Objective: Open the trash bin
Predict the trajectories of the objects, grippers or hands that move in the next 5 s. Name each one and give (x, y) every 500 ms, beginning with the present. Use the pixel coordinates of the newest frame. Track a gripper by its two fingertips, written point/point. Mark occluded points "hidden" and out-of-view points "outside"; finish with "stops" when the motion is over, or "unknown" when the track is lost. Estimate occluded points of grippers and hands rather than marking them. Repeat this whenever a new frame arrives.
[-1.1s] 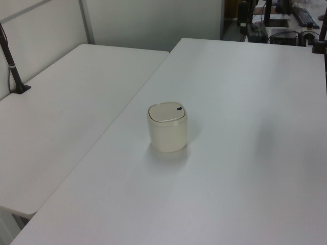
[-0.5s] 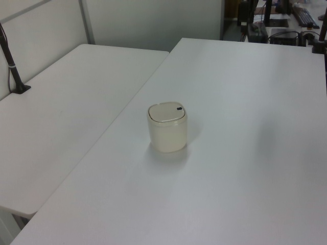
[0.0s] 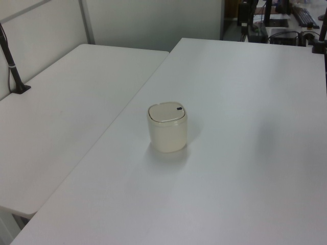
cream trash bin lid: (167, 112) (167, 112) (167, 112) (167, 112) (167, 112) (167, 112) (167, 112) (166, 112) (163, 110) (153, 102) (153, 102)
gripper: (250, 24)/(245, 33) (248, 30)/(247, 32) (247, 32)/(247, 32) (237, 40)/(237, 41) (210, 65)/(210, 65) (184, 85)/(184, 85) (177, 101)/(177, 101) (178, 110)/(178, 110) (175, 105)/(175, 105) (190, 68)/(190, 69) (225, 44)/(225, 44)

